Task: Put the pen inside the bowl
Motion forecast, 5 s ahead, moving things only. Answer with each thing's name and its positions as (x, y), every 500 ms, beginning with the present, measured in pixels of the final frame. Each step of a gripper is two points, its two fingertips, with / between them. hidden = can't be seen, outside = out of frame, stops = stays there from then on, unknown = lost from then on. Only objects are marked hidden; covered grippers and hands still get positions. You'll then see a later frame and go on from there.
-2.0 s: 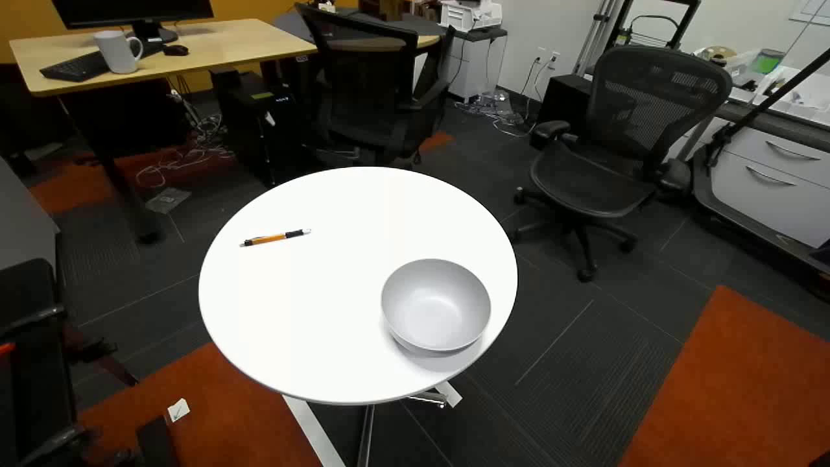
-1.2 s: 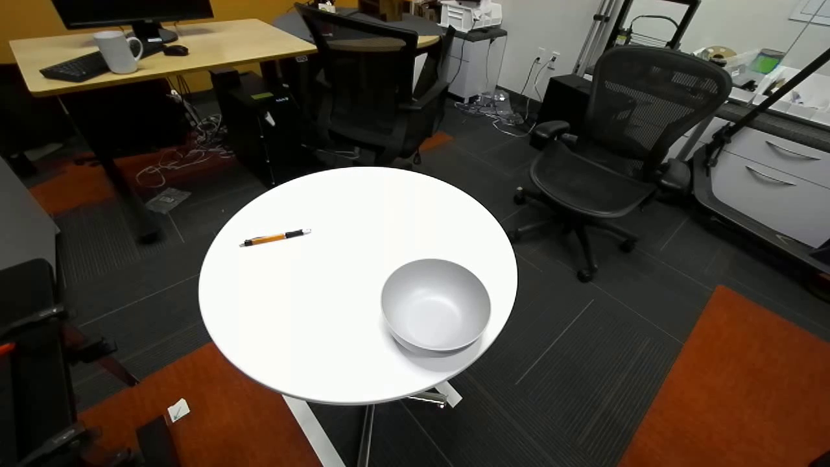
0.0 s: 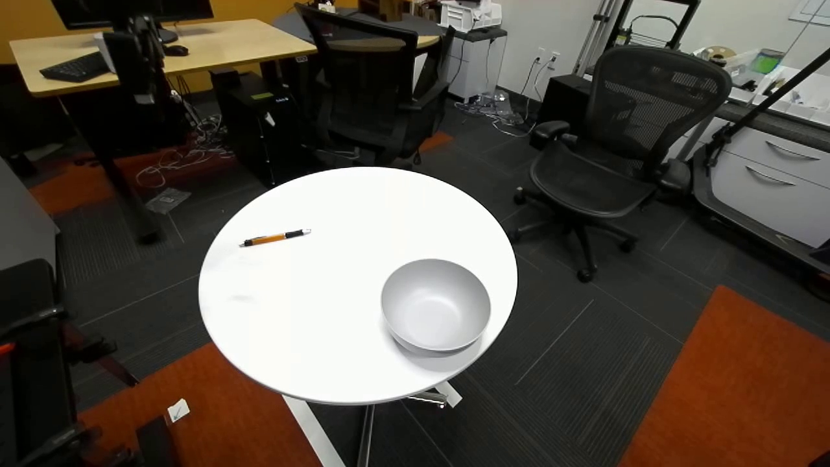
orange and black pen: (275, 237) (275, 237) (275, 237) (275, 237) (275, 237) (275, 237) (275, 237) (275, 237) (275, 237) (279, 230) (298, 210)
gripper: (160, 118)/(165, 95) (214, 167)/(214, 141) (232, 191)/(233, 164) (241, 191)/(245, 166) (261, 206)/(266, 181) (284, 222)/(285, 197) (294, 230)/(291, 205) (296, 238)/(291, 213) (297, 236)/(295, 223) (297, 231)/(296, 227) (321, 208)/(321, 205)

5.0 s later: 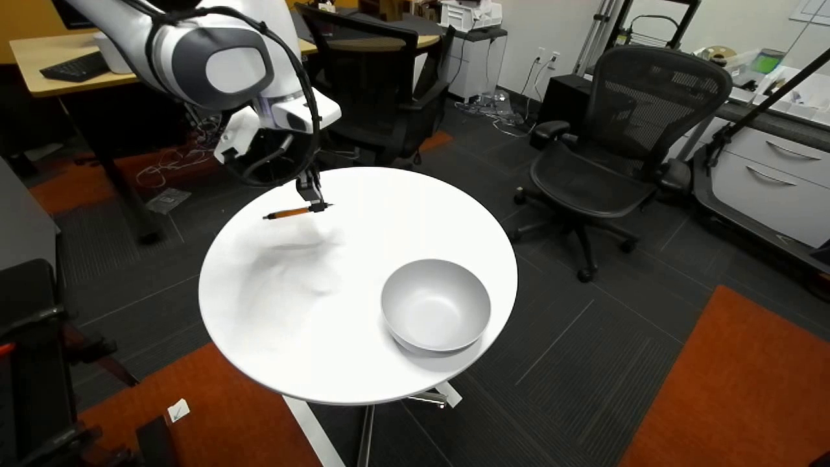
orange and black pen: (298, 210) (347, 188) (394, 192) (433, 222) (445, 279) (437, 314) stops
gripper: (321, 208)/(321, 205) (370, 185)/(370, 181) (417, 191)/(418, 187) (461, 219)/(463, 214) (474, 261)/(476, 256) (465, 274)/(476, 249) (464, 274)/(476, 246) (452, 285)/(468, 251) (440, 300)/(460, 266) (439, 312)/(457, 283) (439, 318)/(447, 306)

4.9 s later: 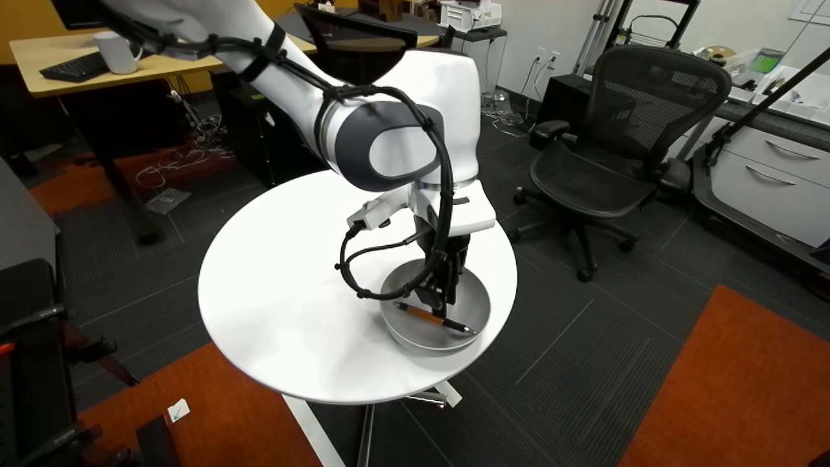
orange and black pen: (436, 318) (436, 317) (437, 316) (447, 297) (432, 261) (383, 231) (339, 235) (312, 264) (303, 293) stops
gripper: (441, 316)/(450, 301) (435, 329)/(446, 311) (444, 326)/(447, 320) (453, 309)/(457, 303) (446, 270)/(449, 264) (391, 234)/(395, 230) (349, 232)/(352, 227) (320, 269)/(323, 264) (312, 303)/(316, 293) (307, 303)/(320, 274) (292, 286)/(315, 253)

